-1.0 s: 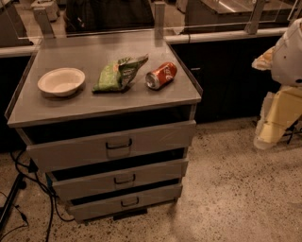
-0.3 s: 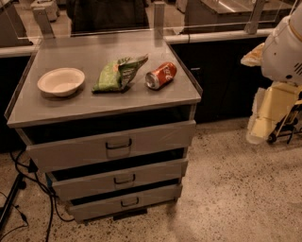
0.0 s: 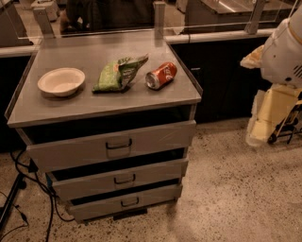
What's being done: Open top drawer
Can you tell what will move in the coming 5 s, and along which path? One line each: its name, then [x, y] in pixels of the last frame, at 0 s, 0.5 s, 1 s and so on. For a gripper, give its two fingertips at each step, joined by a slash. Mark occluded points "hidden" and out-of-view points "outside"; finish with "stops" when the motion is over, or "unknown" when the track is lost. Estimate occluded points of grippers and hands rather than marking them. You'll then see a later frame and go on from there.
robot gripper with yellow fingers: [242, 64]/[252, 143] [202, 96]/[217, 175] [188, 107]/[204, 187] [169, 121]/[182, 195] [152, 131]/[164, 200] [151, 134]/[162, 202] [140, 139]/[148, 203] [132, 136]/[140, 196] [127, 134]/[133, 189] [123, 137]/[127, 190] [118, 139]/[121, 190]

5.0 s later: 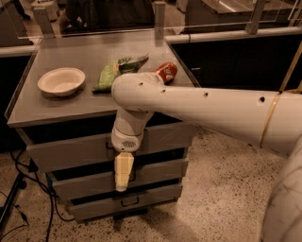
gray drawer with black handle: [112, 131] [112, 131] [112, 131] [112, 131] [112, 133] [112, 136] [113, 144] [115, 155] [116, 162] [116, 163] [116, 167]
robot gripper with yellow fingers: [118, 139]/[121, 190] [117, 144]/[120, 192] [119, 143]/[122, 189] [119, 143]/[122, 188] [118, 147]/[121, 193] [119, 151]/[121, 199] [122, 161]/[125, 211] [125, 173]/[129, 223] [131, 178]/[135, 236] [130, 181]/[135, 240] [129, 186]/[135, 240]

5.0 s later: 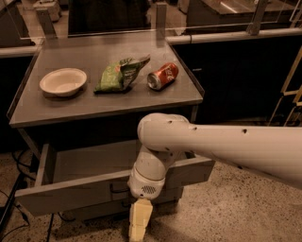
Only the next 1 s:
gray drawer with black handle: [116, 167] [116, 176] [116, 182]
robot gripper with yellow fingers: [129, 186]/[135, 240] [131, 195]/[139, 240] [133, 201]/[144, 240]

